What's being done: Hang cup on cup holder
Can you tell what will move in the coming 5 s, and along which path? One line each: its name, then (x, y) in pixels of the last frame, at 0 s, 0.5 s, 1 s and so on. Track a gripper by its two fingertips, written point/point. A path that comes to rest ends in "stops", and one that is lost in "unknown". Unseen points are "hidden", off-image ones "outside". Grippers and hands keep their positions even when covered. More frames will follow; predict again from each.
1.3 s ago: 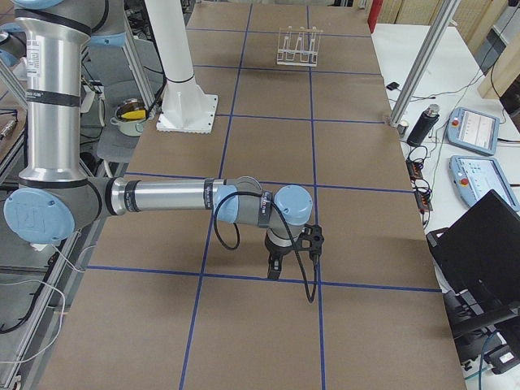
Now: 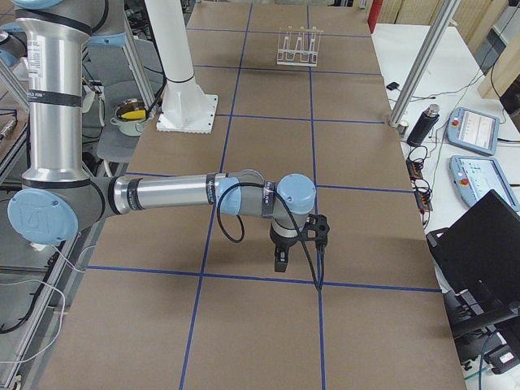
robot's right gripper: (280, 237)/(278, 266) (295, 221)/(298, 248) (307, 197)/(314, 220) (298, 194)/(307, 216) (294, 204)/(301, 227) (292, 208)/(298, 231) (290, 208)/(297, 230) (291, 210)/(298, 230) (294, 218)/(295, 220) (303, 194)/(304, 195) (315, 155)/(315, 156)

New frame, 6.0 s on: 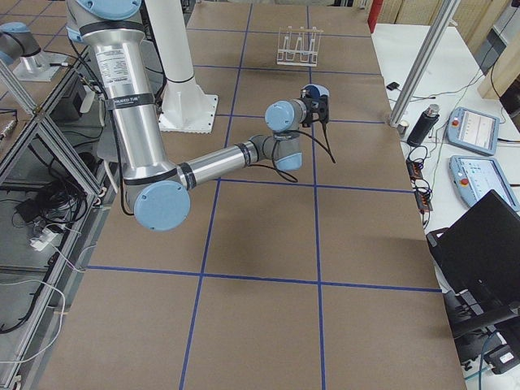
light blue cup: (315, 94) (298, 67) (282, 43) (272, 27) (266, 19) (262, 17) (257, 16) (257, 16) (256, 17) (257, 18) (263, 22)
robot's left gripper: outside outside (298, 6)/outside (282, 16)/outside (275, 18)/outside (271, 19)/outside (266, 23)/outside (259, 25)/(264, 1) (256, 26)/(260, 6) stops
robot's right gripper: (314, 107)/(314, 108) (297, 75)/(297, 76) (281, 54)/(281, 56) (273, 39)/(273, 40) (268, 30)/(269, 31) (263, 29)/(263, 30) (259, 28)/(260, 29) (259, 28)/(259, 29) (259, 28)/(259, 29) (259, 24)/(261, 34) (261, 23)/(267, 47)

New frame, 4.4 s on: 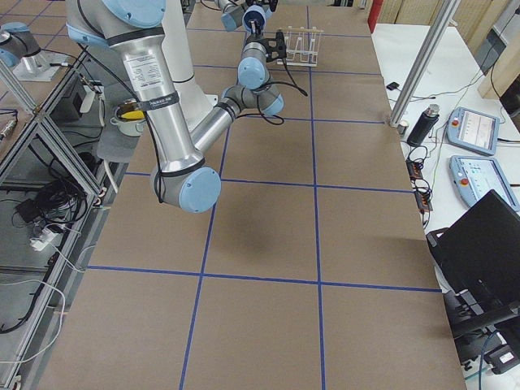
light blue cup: (256, 17) (261, 21) (267, 25) (272, 29) (283, 22) (294, 15) (304, 10) (310, 13) (316, 15) (320, 19) (317, 25)
robot's left gripper: (254, 26)/(258, 8) (253, 25)/(257, 8) (255, 26)/(259, 8) (273, 32)/(275, 19) (288, 27)/(289, 19) (297, 12)/(296, 10) outside/(303, 2) outside/(310, 1) (323, 3)/(321, 10) (323, 8)/(321, 16) (321, 16)/(317, 24)
robot's right gripper: (259, 25)/(260, 32) (259, 20)/(264, 44) (277, 39)/(283, 65) (316, 67)/(324, 94) (347, 95)/(357, 122) (368, 130)/(380, 154) (353, 167)/(363, 192) (321, 190)/(325, 215) (309, 198)/(311, 223) stops

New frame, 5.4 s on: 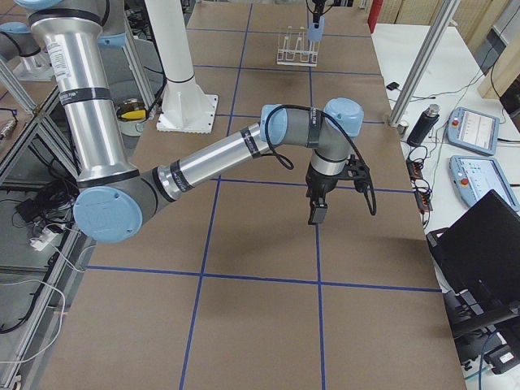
light blue cup: (315, 29) (313, 36) (311, 42) (310, 48) stops
robot's left gripper: (319, 20)/(316, 28) (318, 25)/(315, 34) (317, 31)/(314, 40) (320, 24)/(315, 34) (322, 2)/(319, 13) outside outside outside/(294, 1) stops
robot's right gripper: (309, 198)/(312, 223) (309, 198)/(312, 223) (309, 197)/(312, 222) (309, 195)/(313, 219) (308, 198)/(313, 222) (297, 217)/(302, 243) (290, 229)/(291, 257) (288, 231)/(287, 259) (288, 231)/(288, 259) (286, 237)/(286, 265) (287, 236)/(287, 265)

